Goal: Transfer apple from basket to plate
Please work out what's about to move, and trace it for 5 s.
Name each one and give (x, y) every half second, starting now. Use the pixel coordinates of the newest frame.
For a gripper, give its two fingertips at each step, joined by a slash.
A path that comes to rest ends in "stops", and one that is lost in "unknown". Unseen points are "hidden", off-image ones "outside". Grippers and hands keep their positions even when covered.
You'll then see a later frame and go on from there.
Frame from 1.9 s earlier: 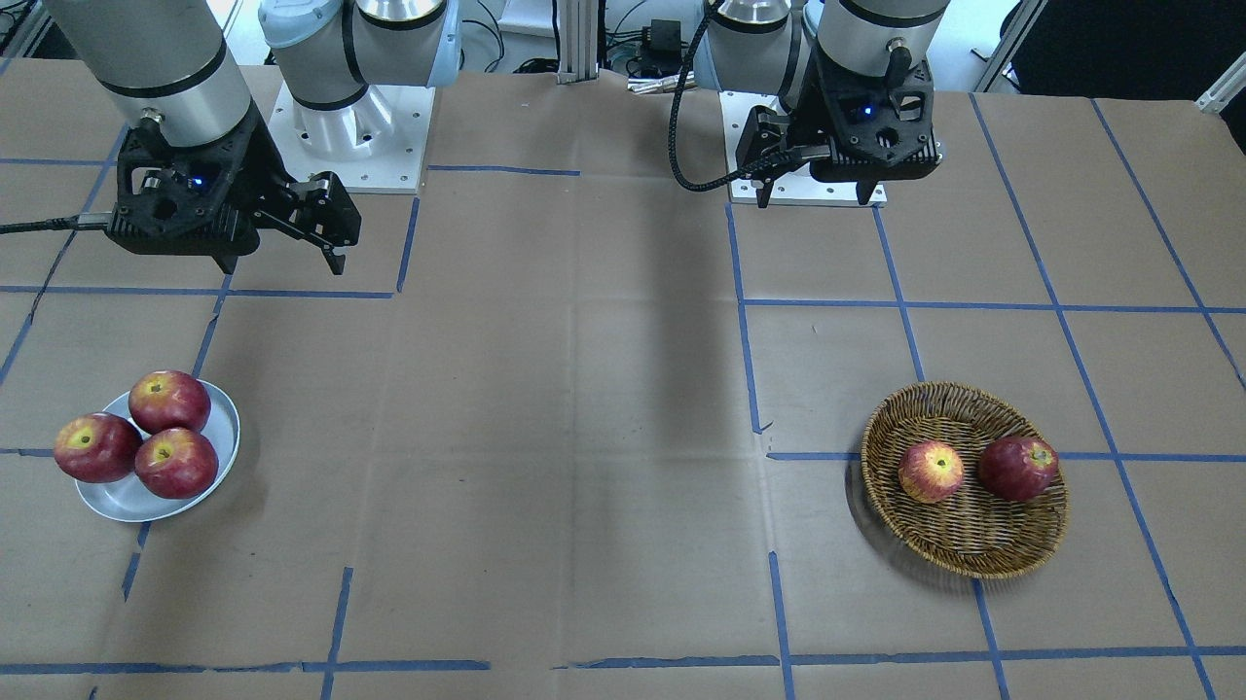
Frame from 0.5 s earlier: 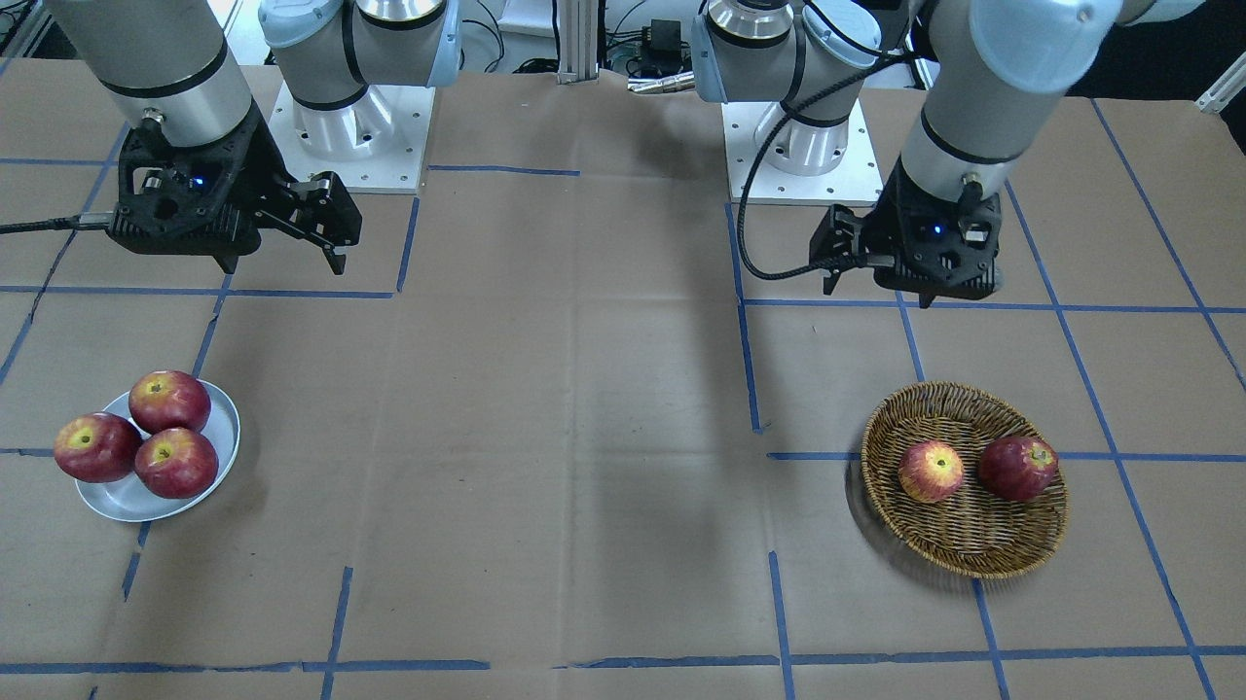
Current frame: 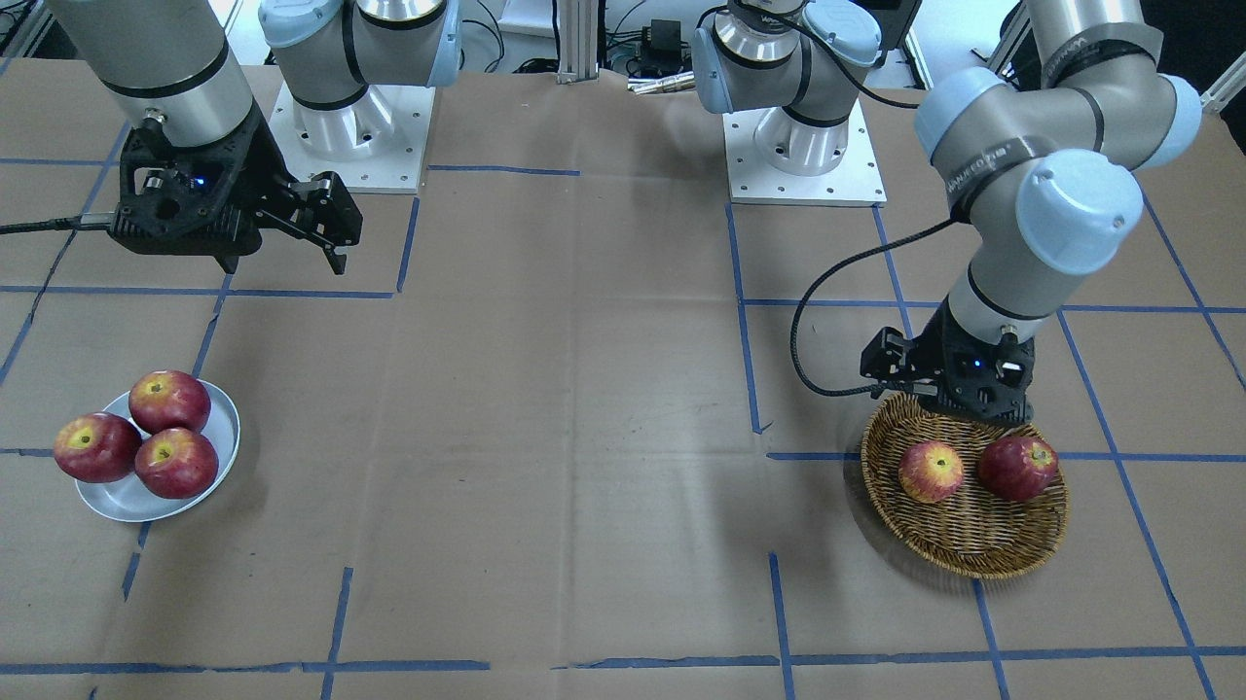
red-yellow apple: (931, 471) (931, 471) (931, 471) (931, 472) (931, 474) (879, 463) (821, 451) hidden hidden hidden hidden
robot's left gripper: (959, 419)/(881, 401) (972, 452)/(898, 434) (959, 476)/(889, 458) (952, 492)/(885, 474) (945, 489)/(893, 476) (941, 470)/(892, 460) (843, 454)/(791, 446) (735, 439)/(684, 434) (676, 442)/(627, 439) (616, 451)/(567, 449) (591, 459)/(540, 457)

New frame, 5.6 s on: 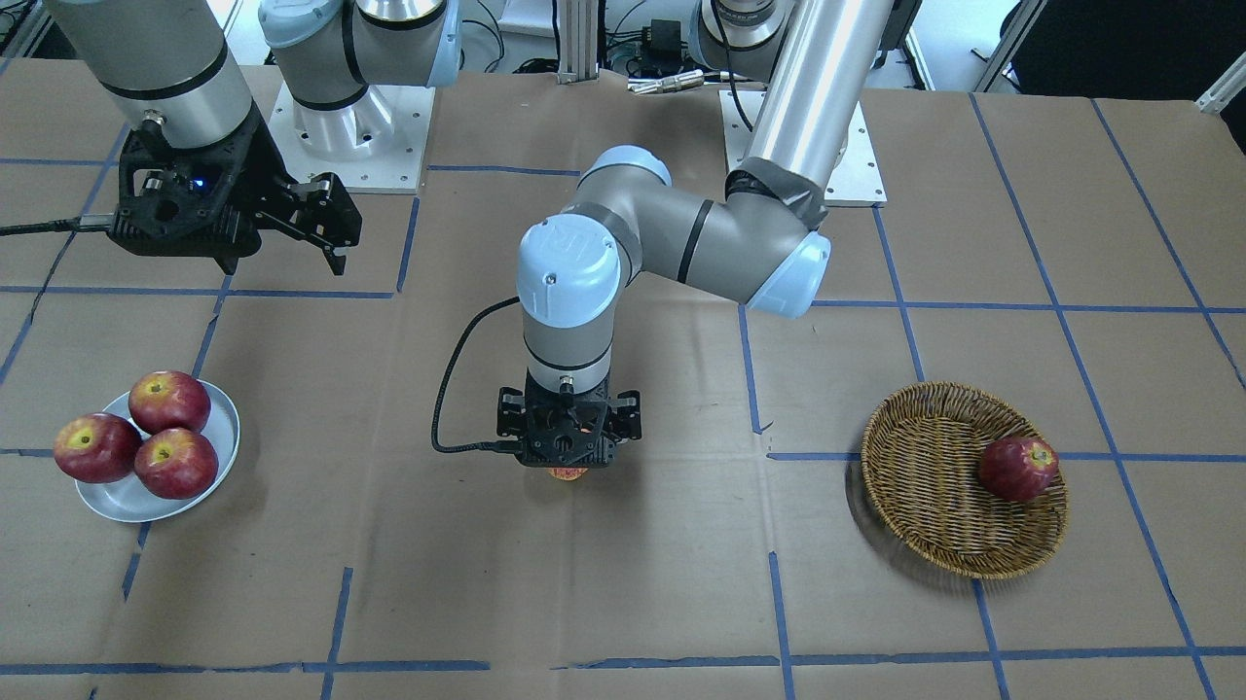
red-yellow apple: (567, 447) (567, 447) (567, 447) (567, 447) (567, 447) hidden hidden hidden hidden (269, 484) (111, 452)
robot's left gripper: (607, 446)/(531, 443) (698, 374)/(611, 366) (803, 284)/(709, 274) (844, 213)/(748, 202) (846, 177)/(752, 164) (859, 163)/(765, 153) stops
robot's right gripper: (337, 267)/(238, 265) (336, 267)/(238, 265) (332, 276)/(232, 271) (438, 328)/(345, 321) (552, 401)/(471, 393) (589, 446)/(516, 440) (592, 453)/(525, 450) (583, 460)/(540, 458) (529, 471)/(483, 471) (301, 486)/(247, 489) (140, 451)/(89, 458)

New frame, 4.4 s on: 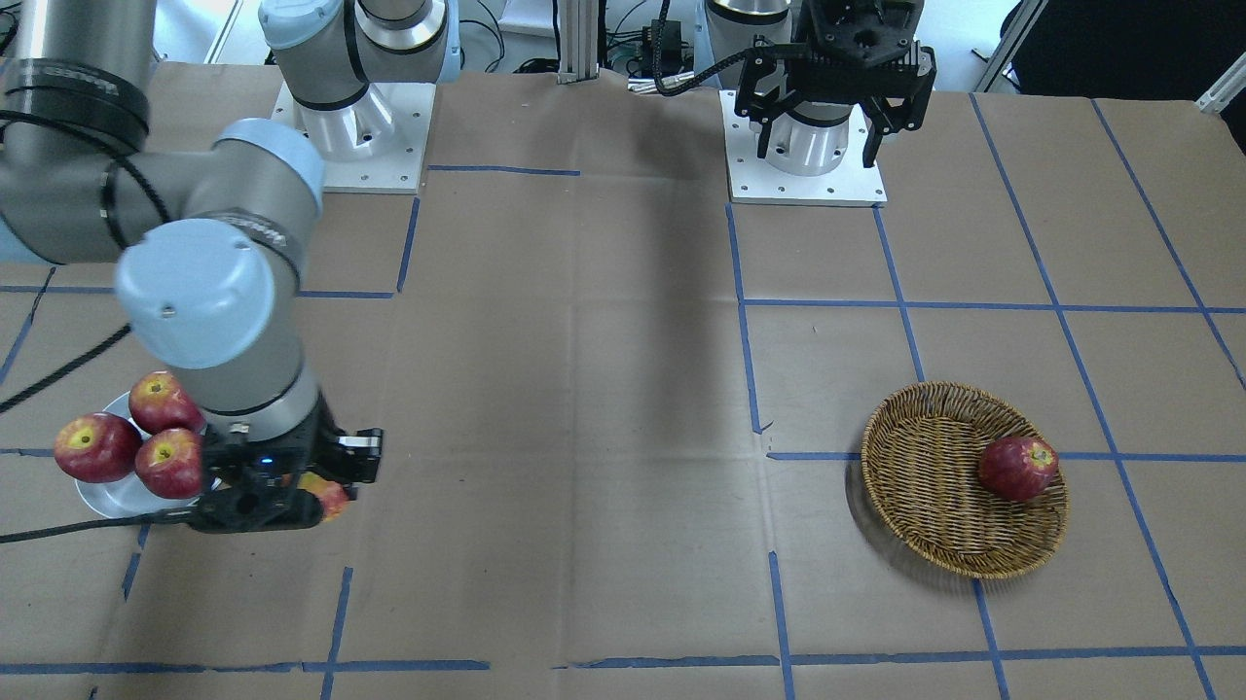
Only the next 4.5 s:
red-yellow apple: (315, 492) (129, 458) (110, 436) (109, 416) stops
robot's right gripper: (357, 488)/(305, 491) (166, 461)/(114, 467) (126, 424)/(78, 432) (147, 409)/(102, 416) (145, 424)/(97, 431) (145, 412)/(59, 423) (170, 355)/(72, 366) (287, 265)/(187, 264) (343, 248)/(244, 242) (355, 262)/(259, 257)

